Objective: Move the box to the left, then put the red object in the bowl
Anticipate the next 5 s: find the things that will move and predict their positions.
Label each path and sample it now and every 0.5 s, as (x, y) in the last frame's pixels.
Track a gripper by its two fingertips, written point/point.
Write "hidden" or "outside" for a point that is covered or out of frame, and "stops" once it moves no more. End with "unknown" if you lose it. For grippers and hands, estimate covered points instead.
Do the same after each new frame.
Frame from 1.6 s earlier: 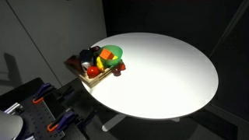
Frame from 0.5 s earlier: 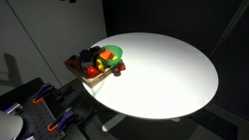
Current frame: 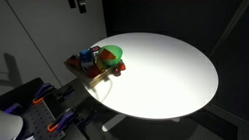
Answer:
gripper: (83, 14)/(74, 9) (95, 32)/(87, 24) (95, 48)/(88, 38) (95, 50)/(89, 40) (96, 53)/(89, 43) (101, 64)/(95, 52) (107, 75)/(99, 64) (112, 80)/(102, 71) (109, 85)/(98, 77) (109, 86)/(98, 78) (108, 87)/(97, 79)

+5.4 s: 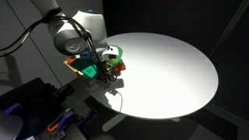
wooden box of toys: (93, 69) (93, 69) (93, 69) (93, 68) (93, 68) (93, 67) (94, 66) (95, 65) stops
gripper: (109, 87)/(98, 79) (110, 87)/(99, 80) (110, 87)/(99, 80) (109, 87)/(98, 80) (107, 86)/(96, 80) (106, 85)/(95, 79) (106, 84)/(96, 77) (105, 81)/(96, 74) (105, 80)/(95, 73) (106, 80)/(97, 73) (110, 82)/(100, 75)

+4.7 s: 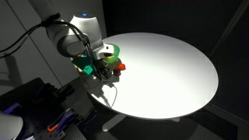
dark red plum: (117, 72) (117, 72) (117, 72) (117, 72) (117, 72) (117, 72) (117, 72) (117, 72) (117, 72) (118, 73) (122, 74)
gripper: (107, 81)/(98, 74) (111, 82)/(102, 75) (114, 80)/(105, 72) (115, 79)/(107, 70) (118, 79)/(110, 70) (119, 79)/(111, 71) (119, 77)/(111, 69) (121, 76)/(112, 68) (121, 76)/(112, 69) (119, 76)/(114, 71) (123, 77)/(118, 72)

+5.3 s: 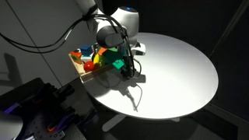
dark red plum: (126, 75) (129, 72) (127, 64) (123, 55) (117, 51) (115, 49) (114, 49) (115, 50) stops
gripper: (127, 79)/(122, 74) (130, 76)/(124, 71) (127, 67)/(121, 62) (123, 59)/(117, 53) (118, 54)/(112, 49) (116, 52)/(109, 47) (115, 51)/(109, 47) (116, 53)/(107, 47) (116, 53)/(106, 46) (112, 54)/(103, 45) (109, 53)/(99, 44)

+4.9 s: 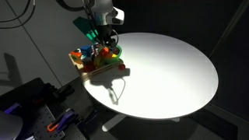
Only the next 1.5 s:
gripper: (110, 53)/(100, 44) (106, 52)/(97, 43) (98, 48)/(90, 39) (97, 39)/(88, 30)

